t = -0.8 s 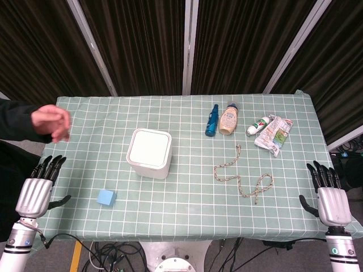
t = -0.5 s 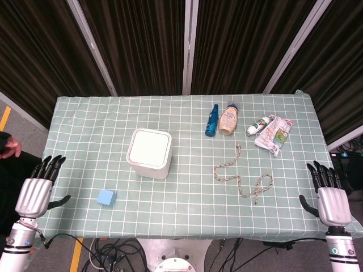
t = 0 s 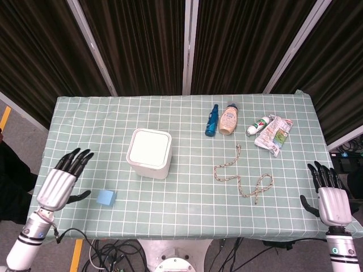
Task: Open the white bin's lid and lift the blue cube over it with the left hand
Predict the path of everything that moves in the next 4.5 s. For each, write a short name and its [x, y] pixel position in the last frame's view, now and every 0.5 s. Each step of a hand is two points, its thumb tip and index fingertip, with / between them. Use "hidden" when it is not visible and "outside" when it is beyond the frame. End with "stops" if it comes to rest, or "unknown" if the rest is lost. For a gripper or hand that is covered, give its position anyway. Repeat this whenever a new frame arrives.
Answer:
light blue cube: [107, 198] [107, 198] [107, 198] [107, 198] [107, 198] [107, 198] [107, 198] [106, 195] [105, 175] [141, 154]
left robot hand: [90, 192]/[93, 154] [113, 191]/[125, 156] [132, 189]/[151, 158] [122, 186]/[137, 153] [104, 197]/[113, 161] [100, 207]/[108, 175] [107, 208]/[114, 184] [108, 203]/[112, 186] [108, 185]/[111, 166] [142, 164]/[149, 144]

